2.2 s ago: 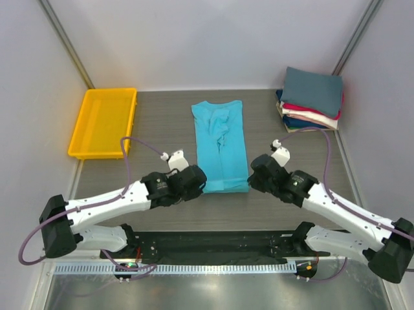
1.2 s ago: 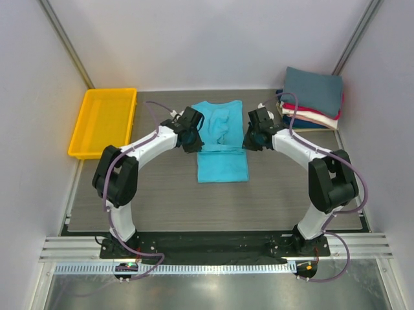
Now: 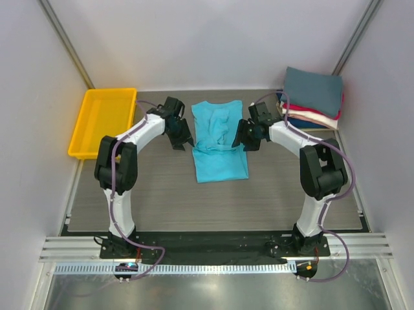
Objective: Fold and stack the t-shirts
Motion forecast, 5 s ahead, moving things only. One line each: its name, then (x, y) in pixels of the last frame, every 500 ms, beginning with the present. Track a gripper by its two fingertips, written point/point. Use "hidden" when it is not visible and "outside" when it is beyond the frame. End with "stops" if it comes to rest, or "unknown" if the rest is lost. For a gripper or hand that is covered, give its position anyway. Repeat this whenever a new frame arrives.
robot's left gripper: (186, 149)/(194, 145) (189, 152)/(197, 148) (191, 149)/(197, 145) (191, 148)/(197, 145) (195, 148)/(196, 147) (200, 138)/(200, 138) (196, 129)/(202, 126) (178, 141)/(186, 137) (161, 172)/(169, 170) (151, 174)/(159, 172) (159, 176)/(168, 173)
robot's right gripper: (233, 146)/(244, 149) (231, 148)/(241, 151) (232, 146)/(238, 148) (231, 145)/(237, 146) (235, 150)/(235, 150) (245, 140)/(245, 141) (236, 119)/(245, 122) (244, 129)/(254, 133) (224, 158)/(234, 159) (223, 144)/(232, 144) (232, 117)/(243, 118)

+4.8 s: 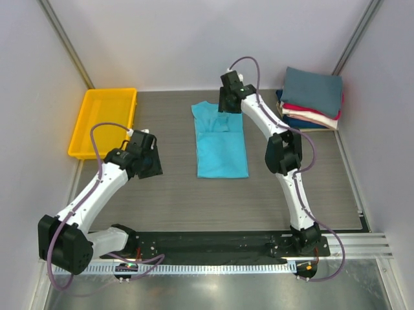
turquoise t-shirt: (221, 139) (221, 139) (220, 141) (220, 145) (220, 149) (218, 165) (217, 166) (215, 161) (213, 162) (211, 163) (204, 170)
robot's left gripper: (153, 174)/(161, 172) (180, 176)/(189, 173) (192, 178)/(202, 174) (200, 175)/(201, 174) (204, 181)/(204, 181) (196, 185)/(196, 185) (187, 159)/(188, 159) (183, 142)/(193, 136) (169, 145)/(181, 140) (147, 170)/(161, 165) (144, 177)/(158, 173)
robot's right gripper: (222, 112)/(232, 112) (239, 159)/(254, 161) (239, 174)/(254, 178) (243, 174)/(246, 175) (250, 177)/(251, 177) (253, 174)/(253, 174) (246, 151)/(247, 151) (233, 130)/(247, 135) (238, 147)/(254, 154) (226, 149)/(232, 152) (220, 162)/(220, 163)

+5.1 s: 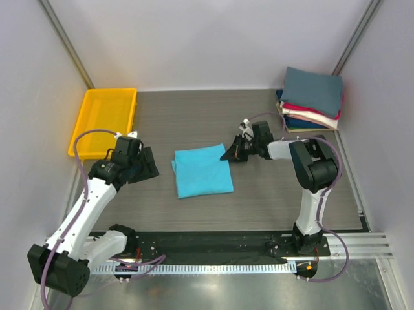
turquoise t-shirt: (202, 171) (249, 125) (282, 96) (291, 83) (302, 78) (307, 81) (307, 88) (314, 85) stops
robot's left gripper: (144, 176)/(158, 172) (144, 174)/(158, 170) (146, 176)/(160, 172) (148, 177)/(161, 173) (149, 177)/(163, 173) (150, 178)/(164, 175) (151, 179)/(164, 176) (151, 179)/(164, 176) (152, 179)/(164, 175) (151, 177)/(164, 173) (137, 173)/(159, 166)
robot's right gripper: (222, 159)/(223, 159) (257, 110)/(257, 110) (287, 79)/(288, 79) (303, 63)/(304, 63) (314, 61)/(314, 61) (326, 64)/(327, 64) (330, 76)/(330, 77) (338, 74)/(338, 74) (333, 87)/(347, 92) (339, 60)/(357, 72) (258, 137)/(273, 142)

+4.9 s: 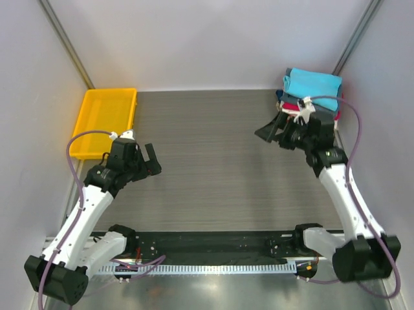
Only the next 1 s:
robot's left gripper: (138, 174)/(160, 167) (126, 169)/(149, 165) (120, 160)/(140, 154)
robot's right gripper: (258, 131)/(273, 136) (261, 159)/(275, 159) (261, 164)/(276, 164)

